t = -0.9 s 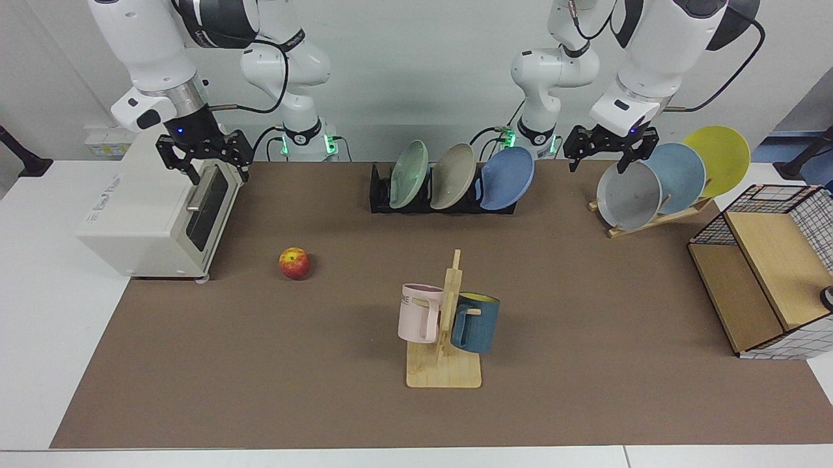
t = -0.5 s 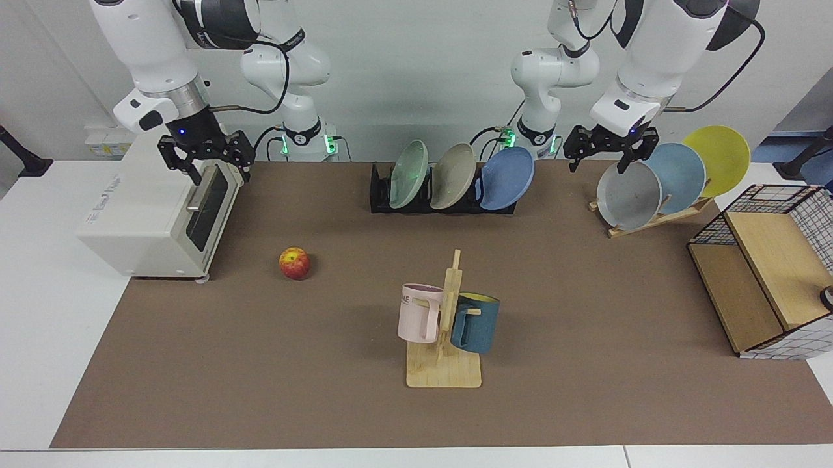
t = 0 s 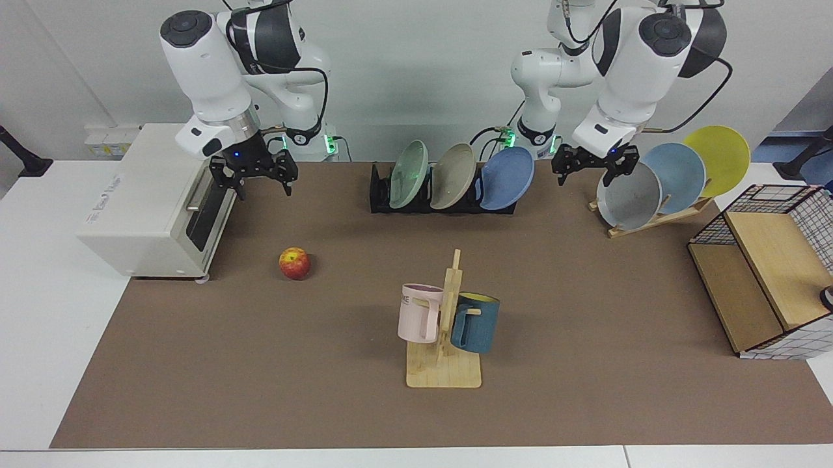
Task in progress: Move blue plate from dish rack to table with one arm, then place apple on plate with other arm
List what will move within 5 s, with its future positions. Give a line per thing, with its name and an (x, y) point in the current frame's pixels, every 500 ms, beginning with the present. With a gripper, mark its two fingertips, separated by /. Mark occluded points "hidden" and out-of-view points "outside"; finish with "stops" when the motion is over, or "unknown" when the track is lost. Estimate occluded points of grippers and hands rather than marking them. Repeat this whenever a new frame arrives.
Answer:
blue plate: (505, 178) (505, 178) (505, 178) (505, 178) (507, 176) (515, 173) (507, 213) (474, 240) (445, 256) stops
red apple: (294, 263) (294, 263) (294, 263) (294, 263) (295, 263) (292, 260) (274, 245) (265, 225) (262, 212) (269, 213) (298, 210)
robot's left gripper: (562, 183)/(603, 184) (532, 178)/(567, 179) (518, 175)/(550, 178) (516, 177)/(543, 180) (522, 176)/(527, 176) (535, 168)/(540, 168) (542, 206)/(547, 206) (497, 253)/(501, 254) (467, 253)/(475, 255) (467, 249)/(481, 253) (525, 207)/(549, 208)
robot's right gripper: (245, 199)/(288, 195) (262, 235)/(301, 231) (277, 259)/(314, 255) (280, 270)/(315, 267) (284, 270)/(313, 267) (283, 268)/(310, 265) (265, 252)/(295, 249) (251, 222)/(283, 220) (251, 220)/(283, 217) (255, 220)/(287, 217) (285, 217)/(316, 216)

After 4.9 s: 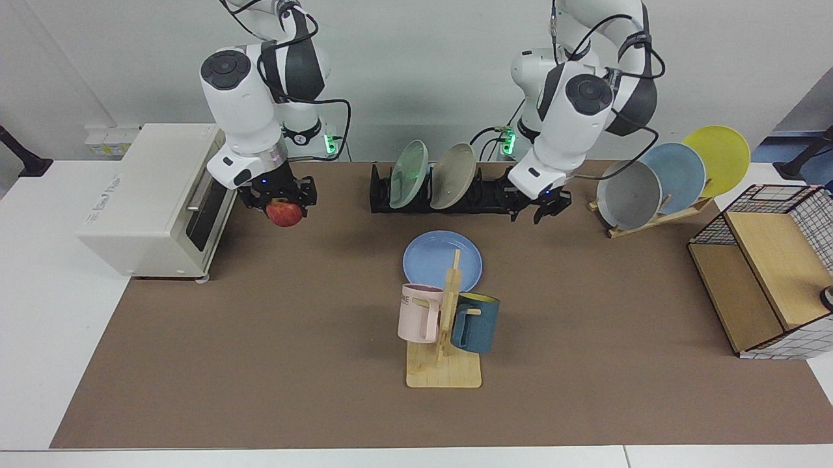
red apple: (285, 211) (349, 208) (408, 226) (443, 242) stops
robot's left gripper: (515, 217)/(537, 219) (556, 174)/(597, 176) (572, 167)/(617, 168) (580, 167)/(625, 167) (583, 167)/(627, 167) (586, 164)/(631, 163) stops
robot's right gripper: (275, 218)/(307, 216) (336, 213)/(367, 214) (392, 228)/(421, 231) (433, 246)/(460, 250) (429, 250)/(455, 254) (430, 251)/(455, 255) (429, 247)/(462, 253) (436, 234)/(473, 238) (347, 246)/(389, 244) (236, 261)/(281, 252) (211, 220)/(257, 211)

